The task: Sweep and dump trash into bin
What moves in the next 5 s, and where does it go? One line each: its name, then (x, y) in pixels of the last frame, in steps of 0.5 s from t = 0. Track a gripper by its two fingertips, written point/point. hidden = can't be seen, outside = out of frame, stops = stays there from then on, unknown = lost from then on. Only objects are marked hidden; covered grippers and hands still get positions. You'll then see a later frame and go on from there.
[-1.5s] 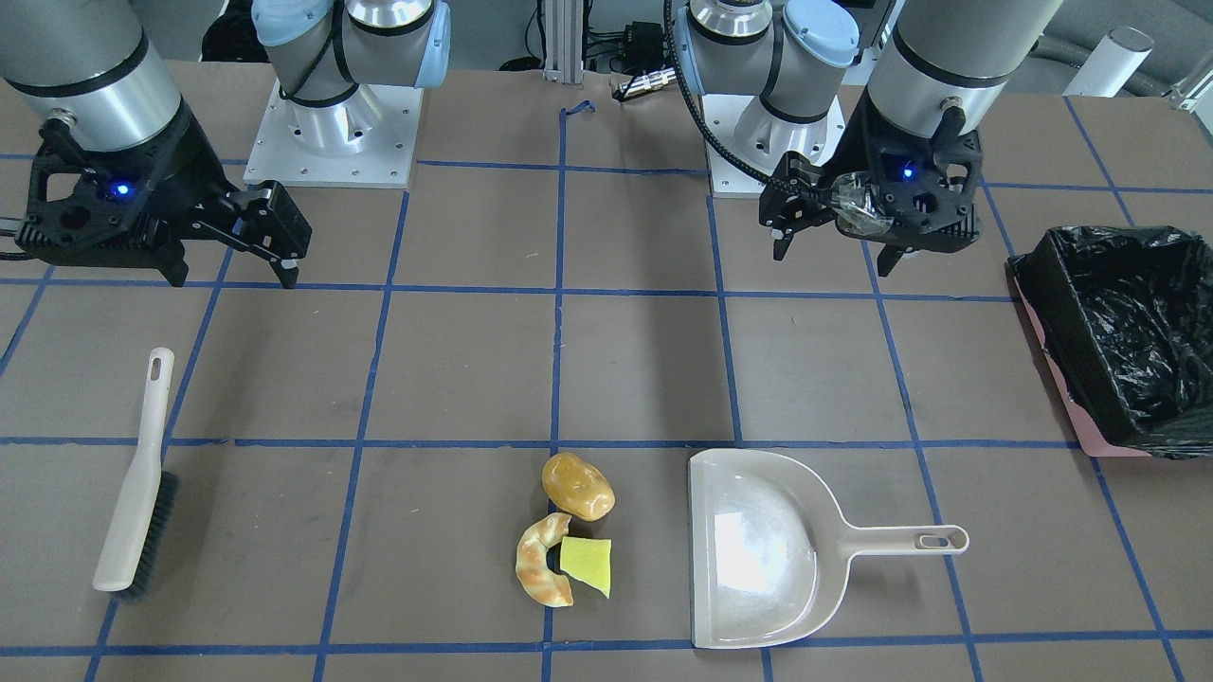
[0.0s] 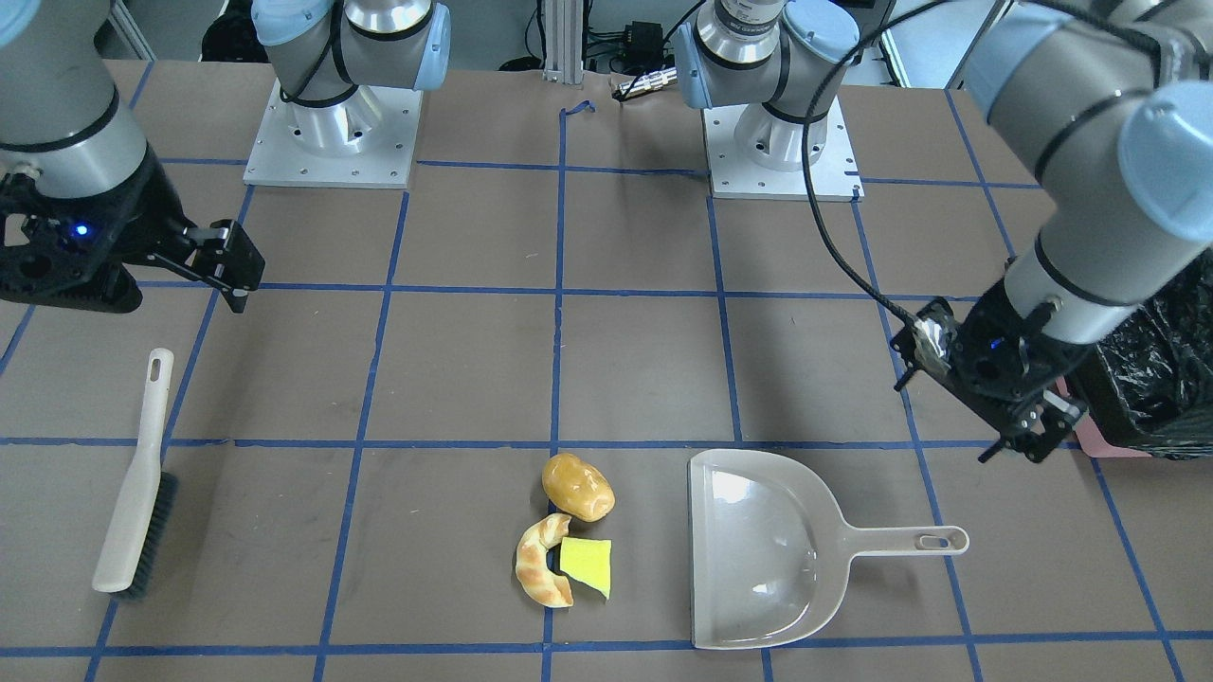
white hand brush: (138, 489) (138, 489) (138, 489) (138, 489) (136, 489) (134, 489) (142, 489) (188, 490) (233, 491) (345, 486) (457, 482)
robot's left gripper: (976, 456)/(901, 392) (962, 580)/(914, 504) (908, 575)/(877, 500) (899, 557)/(873, 483) (908, 557)/(885, 484) (901, 559)/(886, 496) (901, 563)/(890, 507) (898, 550)/(891, 519) (909, 541)/(901, 515) (883, 544)/(877, 517) (880, 544)/(874, 517)
robot's right gripper: (240, 309)/(136, 299) (188, 353)/(95, 346) (181, 377)/(98, 375) (206, 385)/(132, 384) (198, 385)/(130, 384) (190, 385)/(140, 384) (172, 389)/(151, 388) (178, 387)/(156, 386) (302, 365)/(280, 362) (442, 344)/(421, 338) (526, 353)/(507, 347)

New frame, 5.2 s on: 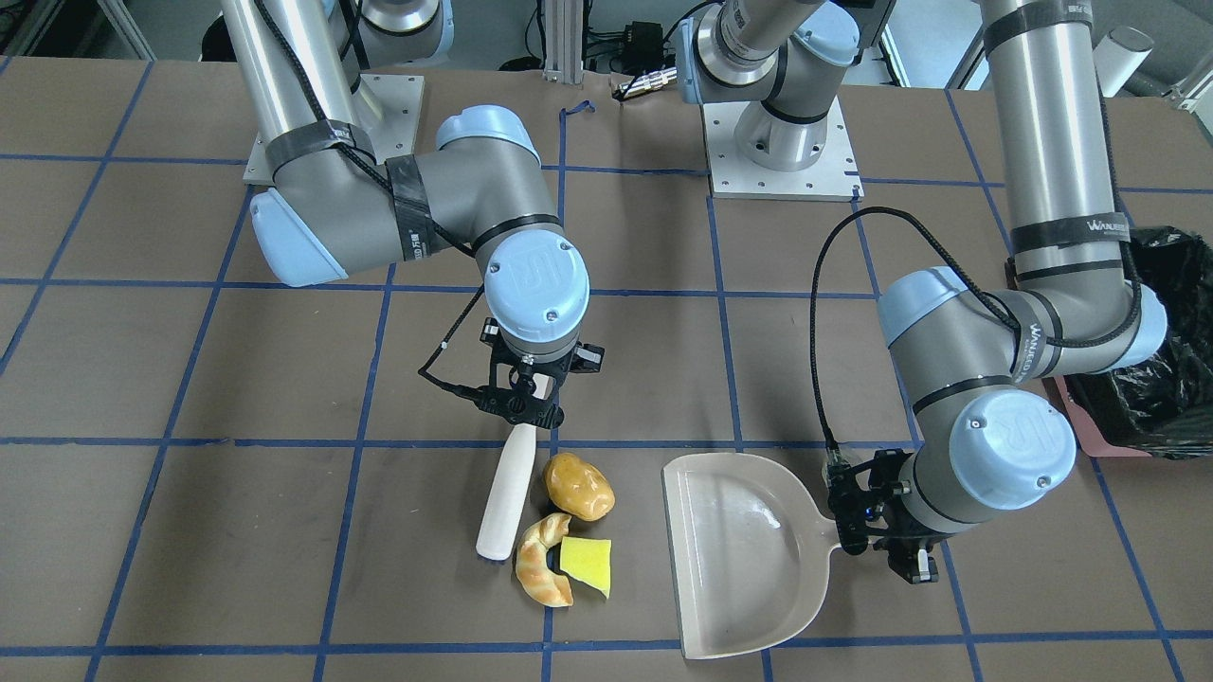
white hand brush: (512, 479) (545, 500) (590, 519) (659, 536) (691, 531) (664, 518) (628, 503) (609, 455) (591, 404) (603, 411) (629, 440)
brown potato: (578, 485) (599, 487) (621, 485) (647, 474) (643, 475) (642, 474) (641, 472) (641, 472) (641, 472) (646, 475) (668, 481)
croissant: (540, 561) (573, 579) (609, 596) (649, 611) (657, 612) (656, 603) stops
yellow sponge piece: (588, 563) (619, 575) (653, 590) (696, 609) stops
robot's right gripper: (555, 360)/(536, 355) (582, 380)/(562, 376) (622, 404)/(602, 401) (684, 417)/(664, 414) (740, 415)/(720, 410) (751, 407)/(731, 400) (686, 382)/(666, 376) (620, 314)/(600, 308) (626, 284)/(608, 277) (650, 307)/(632, 301) (664, 338)/(646, 334)

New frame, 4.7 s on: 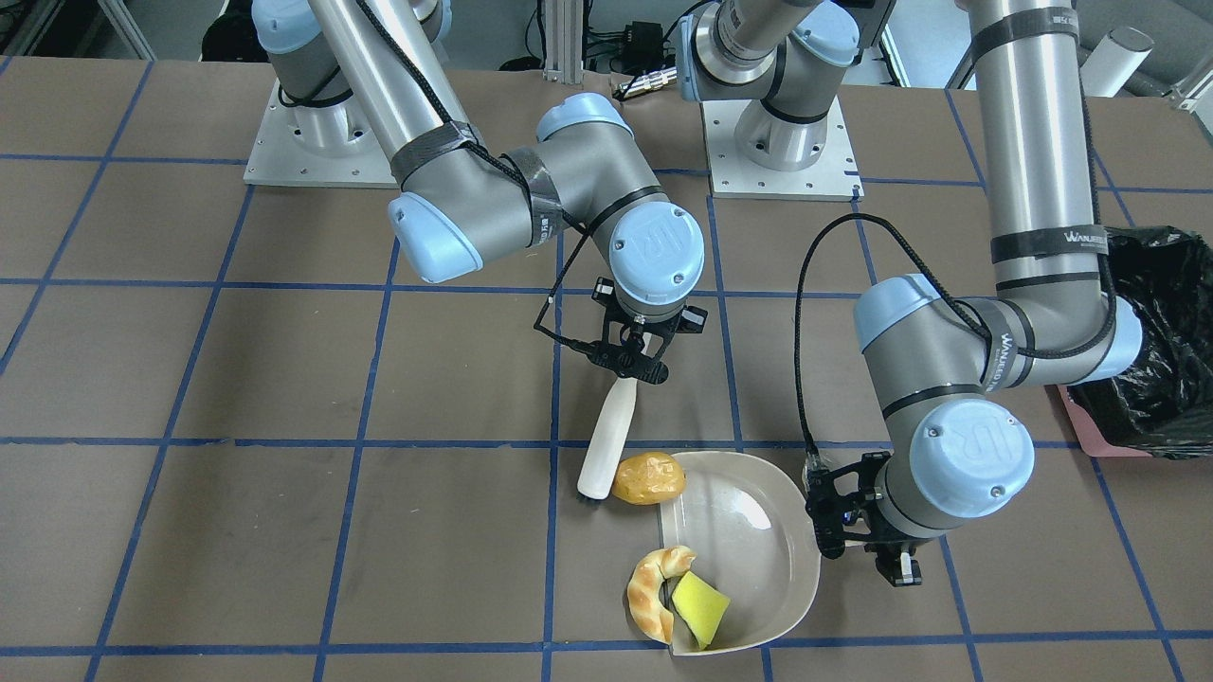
white hand brush: (612, 422) (640, 451) (667, 480) (695, 509) (665, 491) (633, 472) (526, 472) (339, 491) (152, 510) (104, 515) (110, 514)
white dustpan: (749, 549) (747, 549) (745, 549) (743, 549) (740, 548) (737, 546) (748, 544) (775, 542) (802, 539) (904, 481) (1035, 403)
brown potato: (648, 477) (680, 482) (712, 487) (744, 492) (741, 492) (737, 491) (749, 489) (778, 487) (807, 484) (912, 435) (1046, 368)
croissant: (652, 591) (662, 597) (672, 602) (682, 608) (680, 602) (678, 596) (692, 593) (723, 593) (755, 593) (866, 532) (1007, 447)
yellow sponge piece: (699, 606) (707, 609) (714, 611) (722, 614) (717, 613) (712, 612) (725, 612) (760, 611) (794, 610) (906, 549) (1048, 464)
robot's left gripper: (872, 546)/(866, 519) (865, 544)/(859, 518) (864, 544)/(858, 517) (864, 544)/(858, 517) (860, 543)/(854, 516) (857, 543)/(852, 516) (855, 543)/(849, 516) (858, 548)/(850, 521) (906, 545)/(897, 517) (1004, 516)/(997, 488) (1150, 454)/(1142, 428)
robot's right gripper: (656, 318)/(638, 312) (674, 355)/(655, 351) (691, 382)/(672, 380) (709, 392)/(690, 391) (712, 380)/(693, 379) (670, 341)/(650, 341) (541, 317)/(519, 318) (305, 331)/(281, 333) (156, 383)/(133, 383) (145, 408)/(122, 408) (154, 410)/(132, 410)

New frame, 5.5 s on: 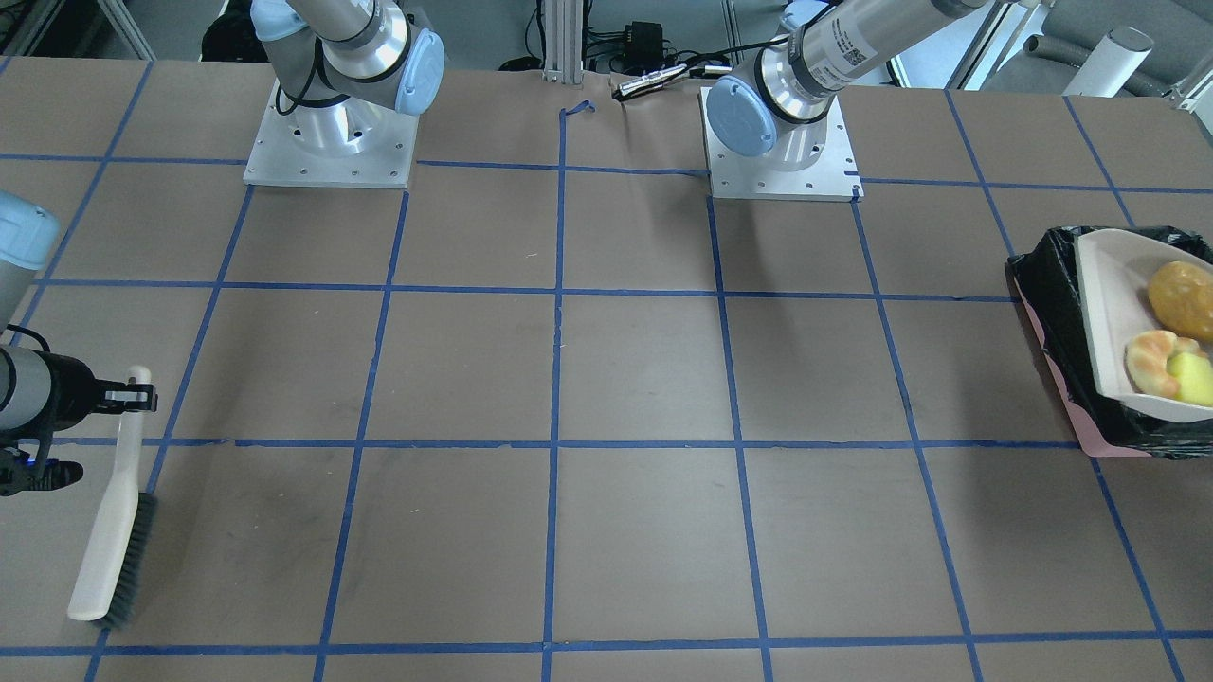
white dustpan: (1171, 322) (1193, 308) (1203, 319) (1200, 330) (1193, 326) (1191, 321) (1189, 316) (1189, 311) (1191, 306) (1190, 297) (1187, 282)
brown potato: (1185, 299) hidden hidden hidden (1205, 328) (1162, 316) (1112, 302) (1078, 293) stops
croissant: (1152, 360) (1194, 346) hidden hidden hidden hidden hidden (1164, 313) (1120, 310) (1095, 309) (1095, 309)
yellow sponge piece: (1194, 377) hidden hidden hidden hidden hidden hidden (1189, 321) (1152, 317) (1132, 315) (1134, 317)
robot's right gripper: (156, 404)/(135, 404) (155, 411)/(132, 411) (168, 415)/(110, 413) (164, 420)/(96, 418) (109, 375)/(24, 374) (61, 285)/outside (130, 267)/(32, 261) (297, 256)/(211, 248) (310, 261)/(220, 258) (311, 248)/(201, 250) (317, 236)/(208, 239)

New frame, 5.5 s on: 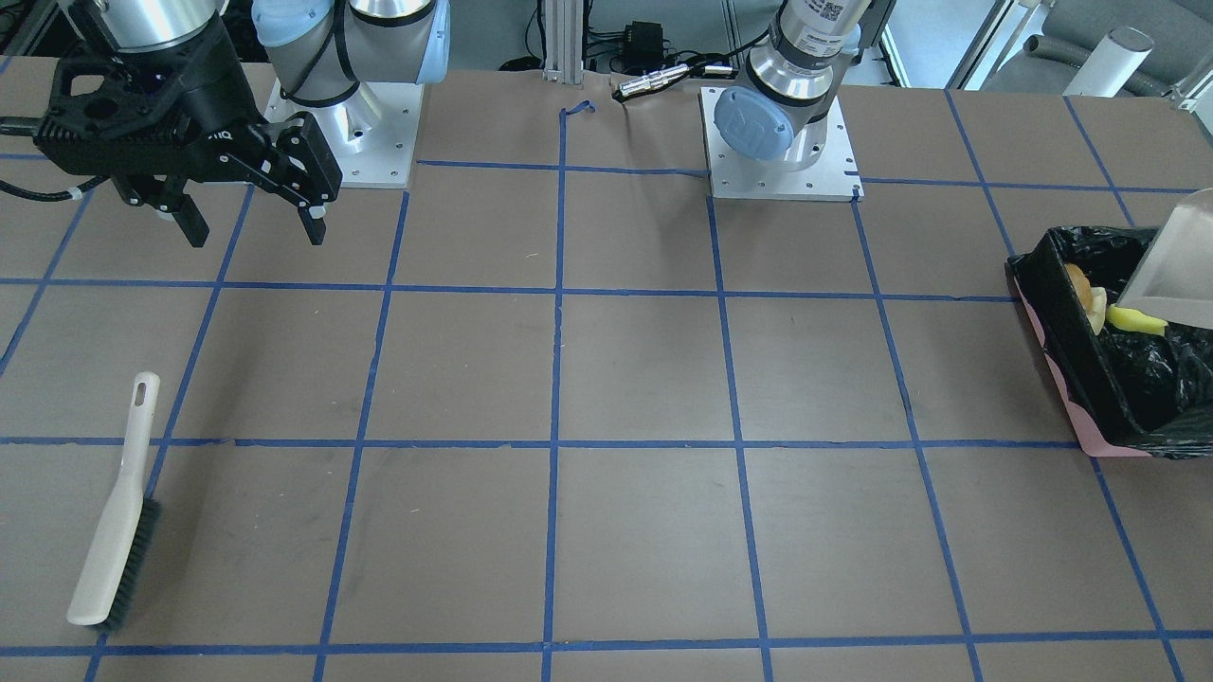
white dustpan: (1183, 267) (1115, 350) (1042, 430) (895, 487) (800, 524) (789, 531) (778, 538) (768, 544) stops
robot's left gripper: outside outside outside/(1200, 419) (1012, 522)/(1004, 493) (927, 538)/(923, 510) (897, 543)/(893, 515) (894, 553)/(889, 523) (896, 567)/(887, 512) (879, 533)/(858, 472) (877, 413)/(828, 357) (900, 340)/(811, 301)

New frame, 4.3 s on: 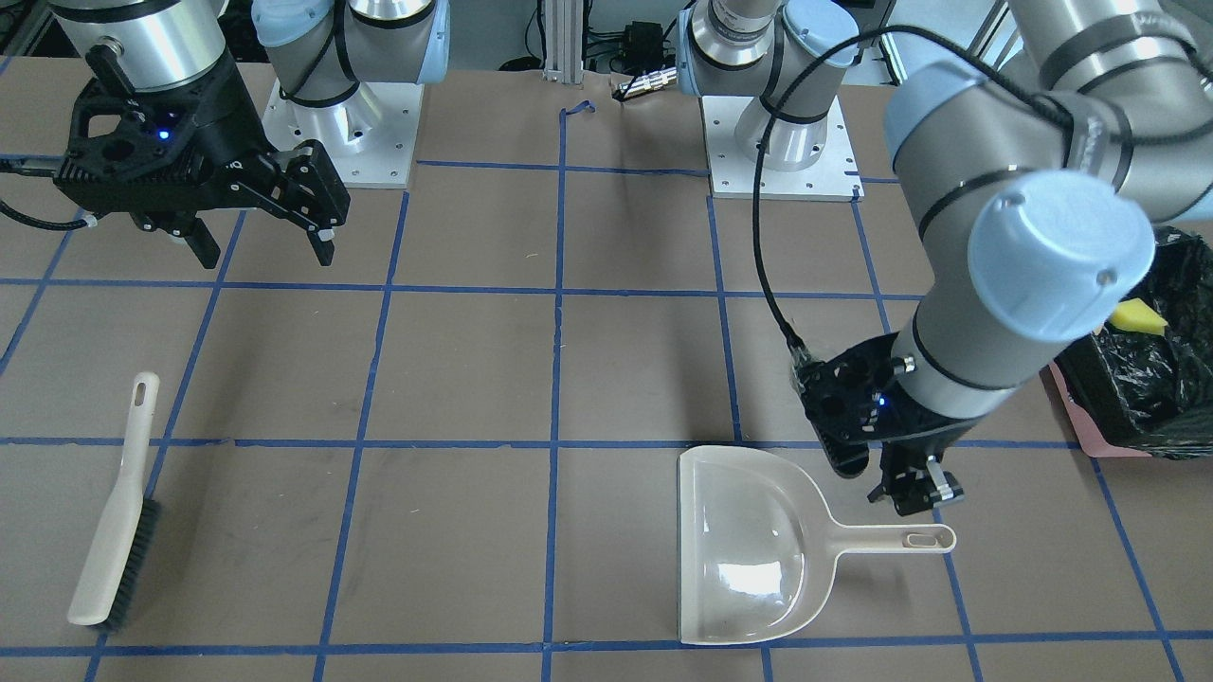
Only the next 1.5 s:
robot's left gripper: (875, 470)/(839, 410) (887, 368)/(815, 318) (905, 307)/(806, 285) (904, 267)/(808, 260)

